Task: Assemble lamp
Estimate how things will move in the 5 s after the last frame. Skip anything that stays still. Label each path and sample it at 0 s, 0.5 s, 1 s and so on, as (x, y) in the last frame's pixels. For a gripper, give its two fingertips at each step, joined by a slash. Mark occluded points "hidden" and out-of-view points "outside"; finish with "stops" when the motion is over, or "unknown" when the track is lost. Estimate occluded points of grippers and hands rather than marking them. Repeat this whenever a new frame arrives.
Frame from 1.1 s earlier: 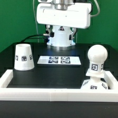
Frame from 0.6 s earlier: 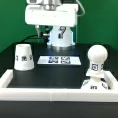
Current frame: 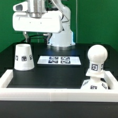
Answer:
white lampshade: (24, 57) (24, 57) (24, 57) (25, 58) (26, 58) (32, 53) (44, 44) (49, 40) (63, 34) (75, 31) (80, 29)
gripper: (29, 42)/(45, 43) (26, 43)/(42, 44) (24, 46)/(41, 47) (27, 47)/(37, 48) (31, 47)/(33, 47) (40, 42)/(41, 42) (55, 30)/(56, 30) (57, 26)/(58, 26) (70, 21)/(71, 21) (86, 15)/(88, 15) (89, 14)/(90, 14)

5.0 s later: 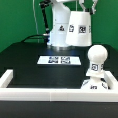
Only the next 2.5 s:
white lampshade: (80, 29) (88, 33) (93, 39) (97, 47) (96, 58) (95, 60)
gripper: (89, 14)/(90, 14) (105, 12)/(107, 12) (110, 24)/(111, 24) (108, 32)/(109, 32) (106, 34)/(107, 34) (91, 34)/(112, 33)

